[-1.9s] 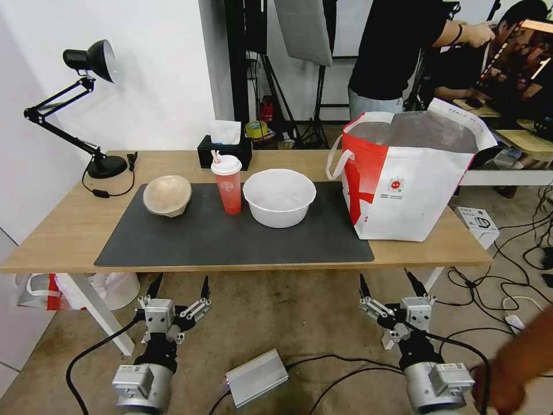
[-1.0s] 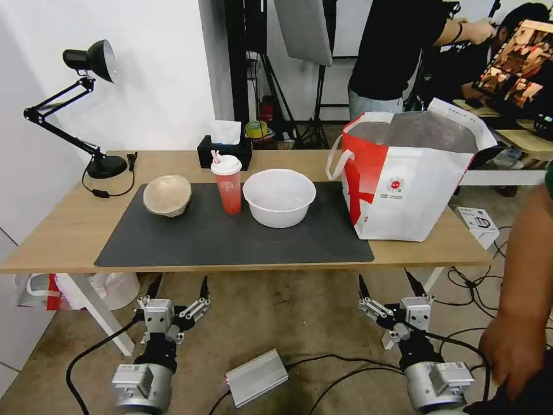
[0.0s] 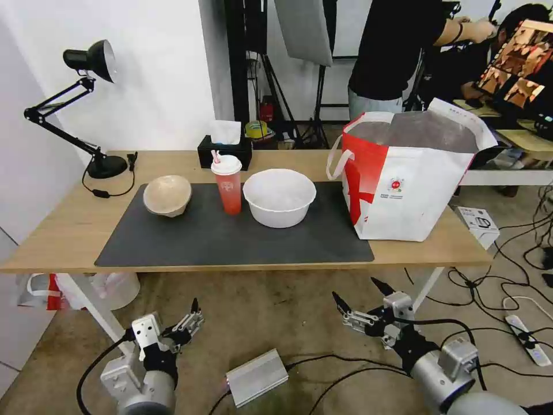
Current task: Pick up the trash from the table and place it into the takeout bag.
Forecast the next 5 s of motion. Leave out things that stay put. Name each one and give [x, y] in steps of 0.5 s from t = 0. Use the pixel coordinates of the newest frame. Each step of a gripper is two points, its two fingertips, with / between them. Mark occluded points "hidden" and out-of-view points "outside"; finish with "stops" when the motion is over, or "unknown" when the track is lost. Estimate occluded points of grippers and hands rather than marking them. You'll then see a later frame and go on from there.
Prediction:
robot's left gripper: [154, 318]/[197, 300] [152, 314]/[195, 296] [149, 305]/[192, 288] [147, 300]/[190, 283] [147, 299]/[190, 282] [153, 296]/[195, 281] [161, 292]/[204, 279] [159, 293]/[201, 279] stops
robot's right gripper: [373, 280]/[335, 294] [374, 278]/[336, 292] [369, 261]/[332, 277] [365, 224]/[328, 247] [350, 192]/[317, 217] [333, 179]/[302, 203] [339, 184]/[312, 206] [327, 183]/[302, 204] [312, 177]/[289, 198] [299, 174]/[277, 193] [296, 170]/[275, 189]

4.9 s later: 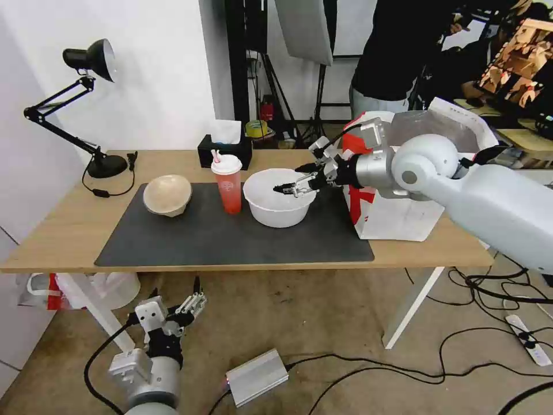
robot's left gripper: [156, 292]/[198, 278] [154, 294]/[197, 280] [154, 294]/[196, 279] [153, 295]/[196, 280] [160, 294]/[203, 279] [163, 293]/[205, 279] [165, 292]/[207, 278] [167, 292]/[208, 277] [171, 293]/[212, 278] [174, 292]/[214, 279] [176, 293]/[216, 279]
robot's right gripper: [297, 171]/[275, 189] [292, 172]/[273, 192] [289, 182]/[273, 205] [290, 184]/[277, 207] [288, 188]/[277, 210] [280, 187]/[270, 210] [278, 191]/[270, 214] [278, 198]/[270, 221] [281, 201]/[274, 223] stops

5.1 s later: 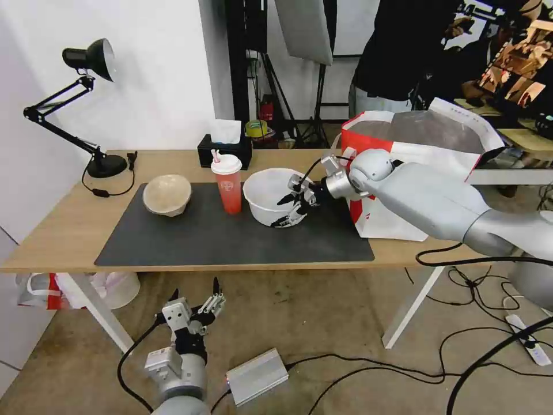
white plastic bowl: [279, 197] [279, 197] [280, 197] [283, 198] [282, 198] [283, 197] [288, 194] [293, 185] [295, 171] [297, 159] [297, 145]
robot's right gripper: [279, 204]/[273, 225] [278, 207]/[273, 224] [277, 213]/[275, 218] [277, 216]/[277, 216] [275, 215]/[275, 215] [273, 208]/[273, 208] [275, 197]/[275, 197] [279, 185]/[279, 185] [280, 172]/[280, 172] [280, 157]/[280, 158] [277, 138]/[276, 138]

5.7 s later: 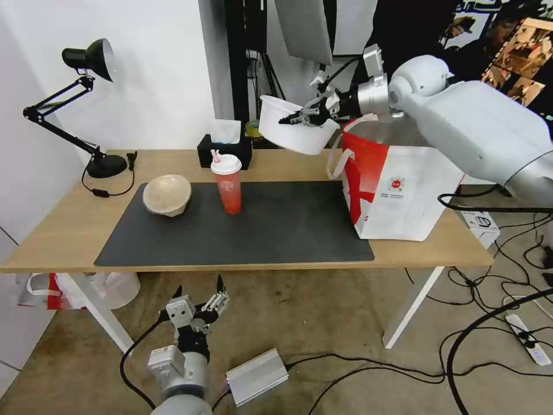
white plastic bowl: [298, 124] [316, 114] [334, 104] [350, 95] [362, 84] [370, 83] [375, 99] [381, 113] [384, 123] [381, 126] hidden
robot's right gripper: [282, 121]/[282, 122] [295, 102]/[294, 102] [319, 96]/[319, 96] [341, 90]/[341, 90] [350, 70]/[350, 70] [360, 67]/[360, 67] [363, 92]/[363, 92] [369, 104]/[369, 104] [374, 119]/[374, 119] [372, 120]/[372, 121] [377, 113]/[369, 123]

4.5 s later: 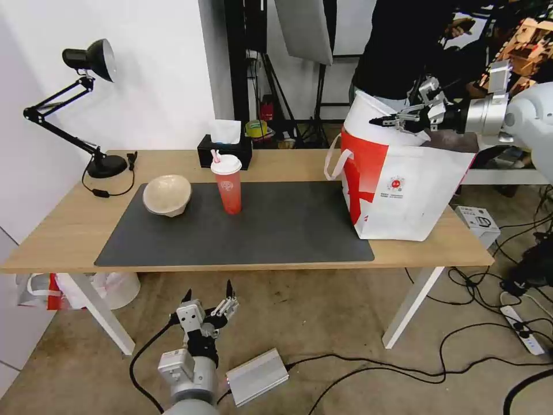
robot's left gripper: [189, 293]/[229, 282] [186, 293]/[226, 282] [185, 294]/[225, 283] [179, 294]/[220, 282] [178, 294]/[220, 281] [178, 294]/[219, 281] [162, 296]/[204, 281] [160, 296]/[203, 281] [162, 296]/[205, 281] stops
robot's right gripper: [372, 120]/[372, 121] [377, 113]/[369, 123] [385, 107]/[372, 124] [388, 85]/[366, 102] [389, 79]/[359, 93] [376, 78]/[339, 88] [359, 101]/[318, 104] [357, 129]/[316, 135] [375, 167]/[334, 172] [387, 206]/[347, 209] [389, 239]/[349, 241]

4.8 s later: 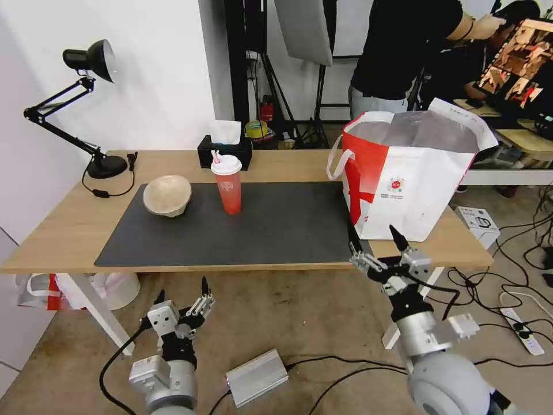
robot's right gripper: [391, 228]/[350, 231] [385, 255]/[346, 257] [382, 268]/[342, 270] [382, 275]/[341, 276] [383, 273]/[342, 275] [383, 273]/[342, 275] [383, 272]/[342, 274] [382, 257]/[338, 266] [375, 239]/[333, 251] [345, 223]/[309, 238] [305, 207]/[274, 226]

